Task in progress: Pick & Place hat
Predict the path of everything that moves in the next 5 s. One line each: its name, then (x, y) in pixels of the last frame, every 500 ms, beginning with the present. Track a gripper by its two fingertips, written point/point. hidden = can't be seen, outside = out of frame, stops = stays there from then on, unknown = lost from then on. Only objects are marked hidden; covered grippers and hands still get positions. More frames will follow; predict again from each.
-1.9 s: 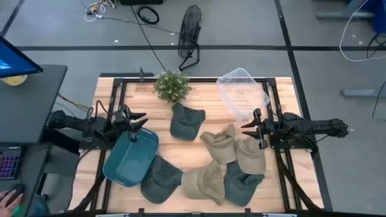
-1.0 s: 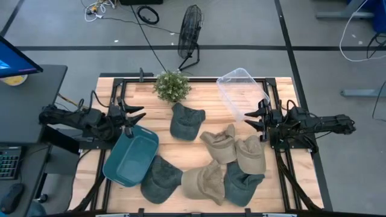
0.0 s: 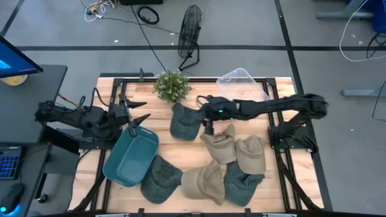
dark green cap: (186, 122) (186, 122) (189, 123) (198, 113) (217, 97) (239, 83) (244, 86) (247, 88) (246, 87) (245, 91) (245, 93)
robot's right gripper: (194, 122)/(195, 113) (188, 123)/(189, 116) (192, 125)/(192, 123) (194, 120)/(194, 120) (224, 89)/(224, 89) (244, 84)/(244, 84) (243, 94)/(243, 94) (239, 95)/(239, 93) (241, 92)/(241, 86) (234, 84)/(236, 78) (219, 128)/(218, 121)

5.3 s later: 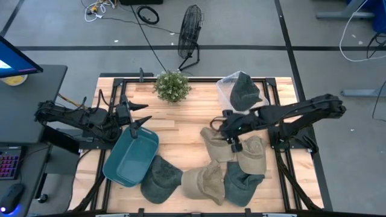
tan cap: (219, 143) (218, 143) (211, 142) (199, 142) (194, 142) (189, 142) (178, 138) (165, 133) (151, 133) (131, 148) (135, 144)
robot's left gripper: (149, 106)/(152, 116) (149, 106)/(152, 116) (154, 113)/(157, 122) (175, 130)/(175, 140) (184, 136)/(184, 146) (183, 142)/(182, 151) (183, 143)/(183, 143) (181, 133)/(181, 134) (142, 143)/(142, 143) (136, 148)/(136, 149) (139, 151)/(140, 154)
robot's right gripper: (219, 140)/(218, 132) (218, 147)/(216, 138) (212, 143)/(212, 140) (193, 140)/(193, 140) (191, 147)/(191, 147) (188, 146)/(188, 146) (190, 139)/(189, 137) (205, 130)/(205, 122) (217, 130)/(218, 122) stops

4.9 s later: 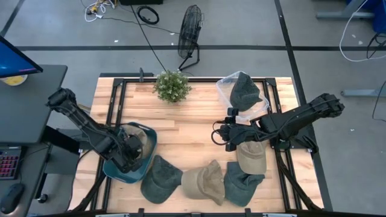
tan cap: (204, 183) (204, 183) (204, 180) (204, 177) (201, 169) (194, 143) (192, 136) (191, 131) (189, 128) (188, 123) (179, 125)
dark green cap: (160, 180) (160, 180) (160, 180) (160, 180) (162, 178) (166, 174) stops
robot's left gripper: (139, 151)/(140, 154) (143, 150)/(145, 157) (153, 145)/(155, 152) (159, 144)/(161, 151) (173, 143)/(175, 150) (184, 131)/(185, 139) (181, 125)/(184, 131) (181, 122)/(184, 128) (182, 131)/(183, 137) (182, 135)/(182, 135) (171, 135)/(171, 135)
robot's right gripper: (217, 130)/(217, 123) (215, 152)/(213, 144) (212, 171)/(206, 162) (212, 173)/(208, 167) (205, 150)/(204, 149) (196, 131)/(196, 130) (197, 127)/(197, 127) (196, 126)/(196, 126) (194, 123)/(194, 123) (195, 123)/(195, 121) (205, 127)/(205, 120)

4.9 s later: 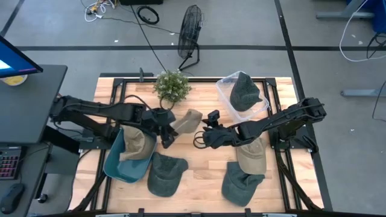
tan cap: (136, 143) (136, 144) (135, 144) (130, 144) (131, 138) (131, 137) stops
tan cap: (185, 124) (159, 132) (140, 145) (131, 149) (135, 143) (139, 141) (140, 142) (137, 143) stops
teal plastic bin: (130, 153) (130, 153) (129, 154) (129, 151) (131, 144) (132, 142) stops
robot's left gripper: (177, 134)/(177, 135) (142, 143)/(142, 144) (128, 159)/(128, 159) (116, 163)/(117, 163) (131, 153)/(132, 153) (137, 157)/(142, 159) (142, 146)/(143, 146) (137, 149)/(137, 149) (135, 150)/(135, 150) (153, 142)/(153, 142) (171, 158)/(173, 166)
robot's right gripper: (204, 127)/(203, 120) (207, 128)/(206, 121) (207, 127)/(206, 120) (203, 128)/(203, 120) (200, 132)/(198, 124) (200, 132)/(198, 124) (199, 141)/(196, 133) (198, 142)/(195, 134) (198, 142)/(195, 134) (200, 147)/(196, 139) (205, 157)/(202, 148)

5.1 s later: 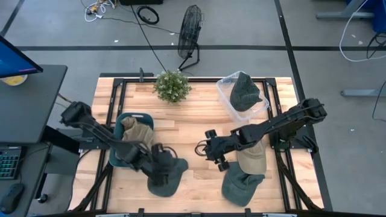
dark green cap: (166, 174) (166, 174) (168, 174) (182, 167) (187, 161) (197, 141) (222, 107) (246, 88) (245, 94) stops
robot's left gripper: (171, 163)/(172, 172) (170, 171)/(171, 180) (173, 174)/(174, 179) (191, 169)/(191, 170) (192, 165)/(192, 166) (192, 148)/(195, 155) (192, 145)/(195, 151) stops
robot's right gripper: (206, 159)/(203, 151) (209, 171)/(206, 162) (204, 176)/(200, 167) (195, 171)/(192, 162) (197, 165)/(195, 160) (204, 154)/(204, 154) (234, 107)/(235, 107) (253, 95)/(253, 95) (249, 105)/(250, 104) (242, 107)/(243, 101) (223, 131)/(223, 122)

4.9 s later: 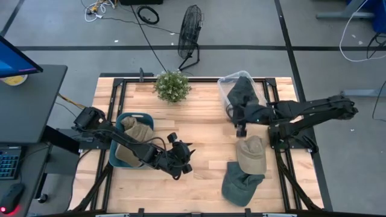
dark green cap: (242, 184) (242, 184) (239, 186) (233, 180) (227, 164) (235, 116) (243, 98) (246, 92) (245, 93) stops
tan cap: (252, 155) (252, 155) (250, 156) (248, 156) (246, 158) stops
robot's right gripper: (227, 118)/(227, 109) (230, 178)/(229, 170) (240, 194)/(241, 186) (235, 193)/(236, 191) (232, 188)/(232, 188) (234, 116)/(235, 115) (244, 94)/(244, 94) (240, 100)/(240, 100) (233, 105)/(236, 101) (236, 116)/(239, 108) (236, 164)/(236, 156)

